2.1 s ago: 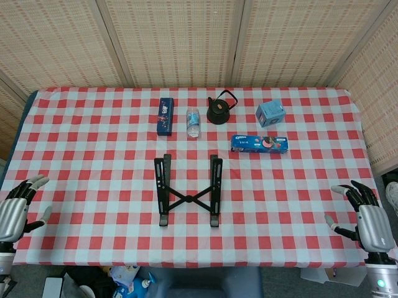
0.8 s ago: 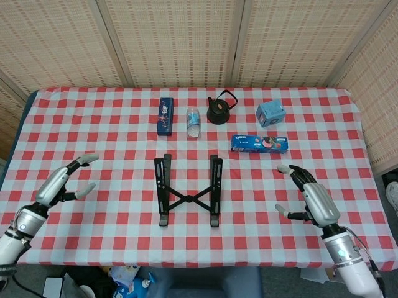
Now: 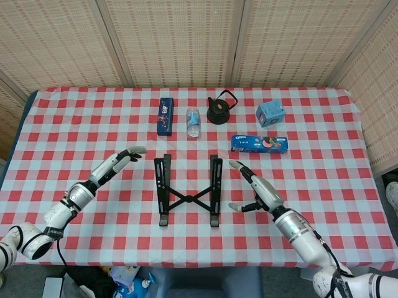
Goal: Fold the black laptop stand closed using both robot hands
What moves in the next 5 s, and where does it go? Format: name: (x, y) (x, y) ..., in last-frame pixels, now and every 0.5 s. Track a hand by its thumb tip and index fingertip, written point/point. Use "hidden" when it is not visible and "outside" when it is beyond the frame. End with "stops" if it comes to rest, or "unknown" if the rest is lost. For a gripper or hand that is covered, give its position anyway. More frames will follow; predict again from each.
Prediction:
black laptop stand: (188, 191) (188, 191) (185, 191) (179, 195) (178, 197) stops
left robot hand: (136, 160)/(146, 151) (153, 162)/(162, 155) (158, 165)/(167, 165) (151, 175)/(159, 175) (140, 191)/(150, 186) (126, 207)/(142, 196) (129, 223)/(139, 202) (139, 224)/(149, 205) (150, 224)/(155, 210) (154, 223)/(154, 212) (155, 222)/(153, 212)
right robot hand: (229, 204)/(229, 162) (226, 196)/(228, 155) (213, 197)/(214, 156) (212, 214)/(206, 170) (218, 233)/(207, 186) (223, 248)/(209, 200) (223, 238)/(212, 191) (227, 224)/(220, 181) (223, 217)/(215, 189) (216, 215)/(206, 186) (215, 214)/(206, 186)

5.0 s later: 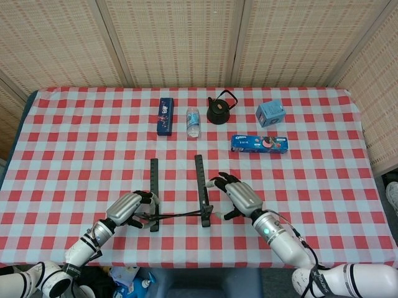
left robot hand: (155, 222)/(153, 212) (152, 220)/(151, 211) (152, 219)/(151, 211) (152, 219)/(151, 211) (153, 218)/(152, 210) (154, 218)/(152, 210) (154, 217)/(152, 210) (154, 217)/(152, 209) (153, 216)/(151, 209) (151, 214)/(155, 199) (144, 203)/(151, 177)
right robot hand: (215, 214)/(206, 186) (213, 216)/(203, 191) (209, 218)/(202, 198) (206, 219)/(202, 204) (207, 217)/(204, 202) (208, 218)/(205, 203) (207, 216)/(205, 204) (206, 216)/(206, 205) (205, 216)/(205, 206) (205, 214)/(201, 195) (208, 204)/(205, 172)

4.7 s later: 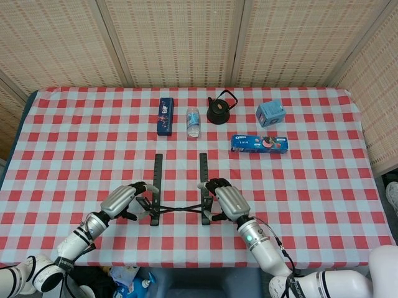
left robot hand: (149, 212)/(158, 191) (139, 195)/(145, 165) (124, 183)/(131, 151) (133, 181)/(146, 151) (146, 181)/(161, 152) (148, 180)/(162, 152) (148, 180)/(162, 151) (149, 181)/(162, 152) stops
right robot hand: (205, 212)/(198, 186) (210, 196)/(210, 159) (218, 194)/(213, 151) (221, 202)/(202, 169) (215, 202)/(195, 179) (213, 200)/(193, 179) (210, 201)/(187, 180) (209, 202)/(184, 180) (209, 202)/(182, 181) stops

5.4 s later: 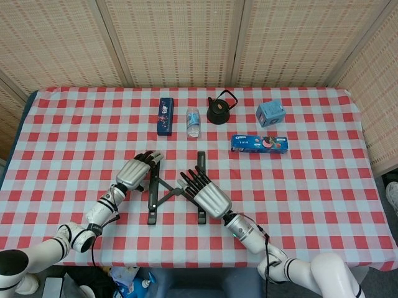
black laptop stand: (177, 189) (175, 189) (172, 188) (169, 189) stops
left robot hand: (150, 184)/(163, 156) (152, 187)/(165, 157) (152, 188)/(165, 158) (154, 190)/(167, 160) (147, 188)/(158, 156) (128, 179)/(135, 145) (117, 177)/(123, 141) (111, 176)/(115, 140) (104, 175)/(106, 140) (102, 175)/(103, 140) (101, 176)/(103, 141)
right robot hand: (206, 201)/(178, 180) (200, 201)/(174, 179) (193, 199)/(169, 179) (186, 199)/(159, 177) (185, 203)/(156, 182) (187, 209)/(162, 194) (186, 208)/(159, 202) (184, 208)/(154, 206) (182, 207)/(148, 209) (181, 207)/(149, 209) (181, 207)/(153, 210)

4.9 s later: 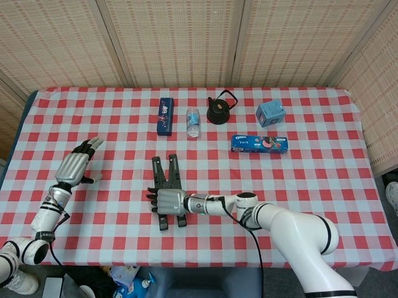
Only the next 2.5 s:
left robot hand: (101, 176)/(103, 140) (101, 177)/(103, 141) (102, 178)/(104, 142) (101, 177)/(103, 140) (92, 173)/(90, 137) (66, 185)/(60, 145)
right robot hand: (181, 207)/(152, 210) (180, 206)/(156, 209) (180, 206)/(156, 209) (176, 207)/(146, 203) (205, 188)/(176, 167) (271, 188)/(262, 153)

